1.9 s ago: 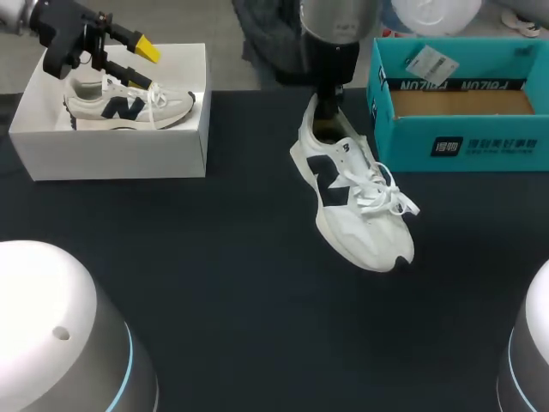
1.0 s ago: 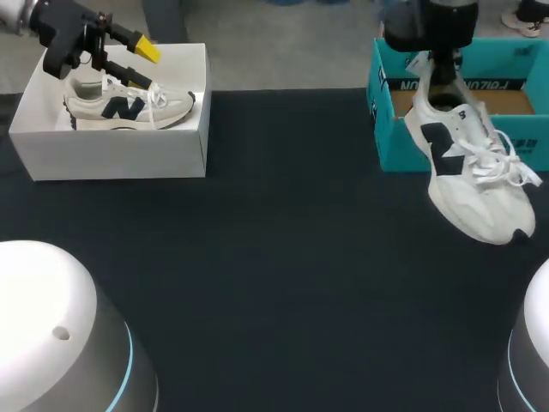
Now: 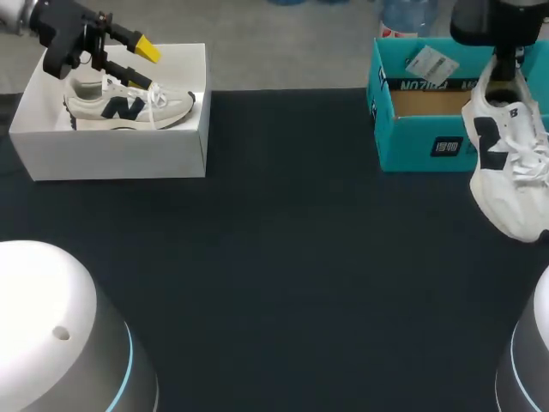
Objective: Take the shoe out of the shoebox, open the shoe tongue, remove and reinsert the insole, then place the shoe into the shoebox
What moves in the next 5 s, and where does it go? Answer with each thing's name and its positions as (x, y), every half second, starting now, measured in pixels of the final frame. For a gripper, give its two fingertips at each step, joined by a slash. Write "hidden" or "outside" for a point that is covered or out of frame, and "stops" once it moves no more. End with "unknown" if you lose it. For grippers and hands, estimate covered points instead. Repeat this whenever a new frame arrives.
white sneaker with black logo: (516, 151) (527, 125) (539, 98) (545, 85) (546, 85) (540, 90) (520, 80) (503, 66) (496, 59) (492, 54) (491, 52)
robot's right gripper: (499, 84)/(499, 78) (547, 67)/(547, 61) outside outside outside outside outside outside outside stops

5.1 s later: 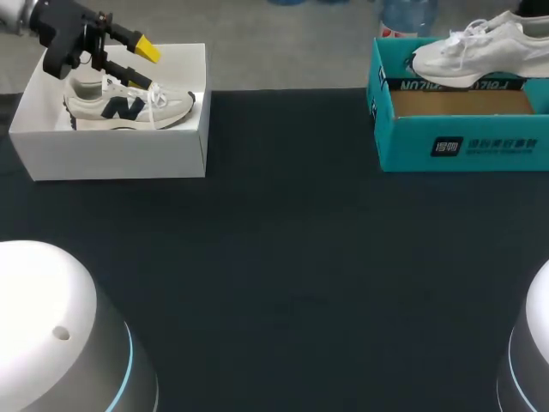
white sneaker with black logo: (491, 52) (490, 63) (486, 85) (479, 108) (477, 116) (475, 122) stops
robot's left gripper: (158, 61)/(151, 86) (158, 61)/(151, 86) (158, 61)/(151, 86) (158, 61)/(151, 86) (158, 61)/(151, 86) (158, 61)/(151, 86) (158, 61)/(151, 86) (158, 61)/(151, 86) (156, 61)/(147, 83) (130, 45)/(109, 61) (125, 60)/(93, 68)
robot's right gripper: outside outside outside (545, 111)/outside (542, 133)/(547, 133) (531, 119)/outside (524, 88)/outside (519, 76)/outside stops

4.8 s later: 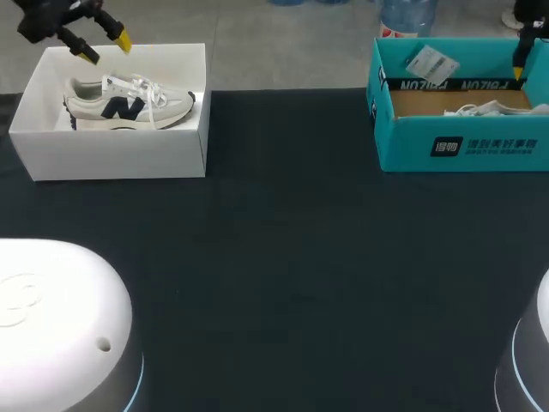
robot's left gripper: (128, 51)/(100, 62) (120, 74)/(85, 81) (108, 81)/(70, 80) (105, 85)/(67, 83) (101, 83)/(63, 81) (94, 80)/(56, 77) (91, 83)/(54, 80) (83, 89)/(56, 88) (79, 94)/(61, 93) (78, 100)/(63, 100) (79, 107)/(66, 107)

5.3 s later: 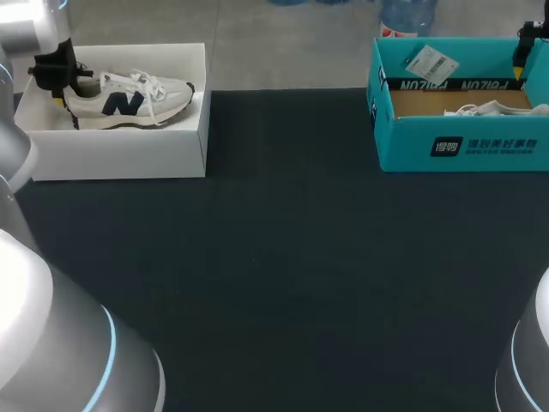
white sneaker with black logo: (126, 101) (120, 81) (112, 55) (103, 17) (101, 12) (113, 3) (125, 13) (140, 25) (162, 41) (187, 57) (220, 81)
robot's left gripper: (75, 107)/(68, 106) (69, 94)/(62, 93) (52, 56)/(45, 56) (43, 22)/(36, 21) (41, 18)/(33, 17) (52, 8)/(44, 7) (63, 19)/(55, 18) (71, 28)/(62, 27) (90, 46)/(81, 45) (109, 61)/(100, 60) (139, 85)/(129, 83)

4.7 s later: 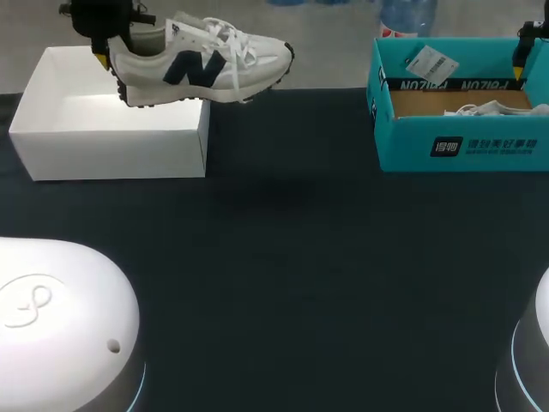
white sneaker with black logo: (197, 64) (235, 92) (260, 118) (291, 145) (297, 166) (304, 187) (302, 214) (300, 233) stops
robot's left gripper: (120, 70)/(111, 68) (153, 97)/(144, 96) (177, 124)/(168, 123) (206, 148)/(196, 146) (216, 156)/(207, 154) (225, 186)/(216, 185) (229, 214)/(221, 212) (231, 234)/(224, 233) (247, 227)/(215, 225) (241, 199)/(198, 213) (237, 198)/(195, 215)

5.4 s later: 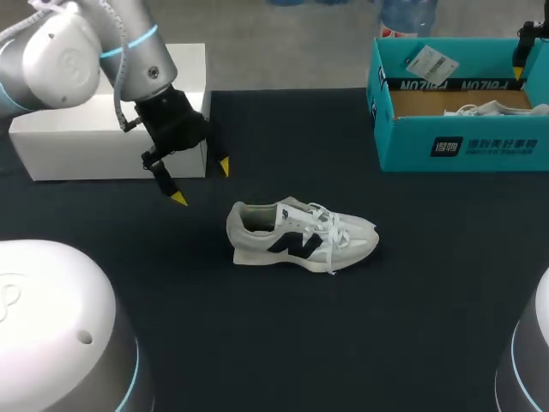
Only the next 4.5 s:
robot's left gripper: (222, 177)/(187, 204) (205, 171)/(181, 205) (195, 170)/(184, 206) (185, 191)/(181, 226) (184, 206)/(180, 239) (185, 206)/(180, 239) (197, 213)/(192, 246) (221, 217)/(216, 250) (239, 220)/(233, 252) (249, 223)/(244, 255)

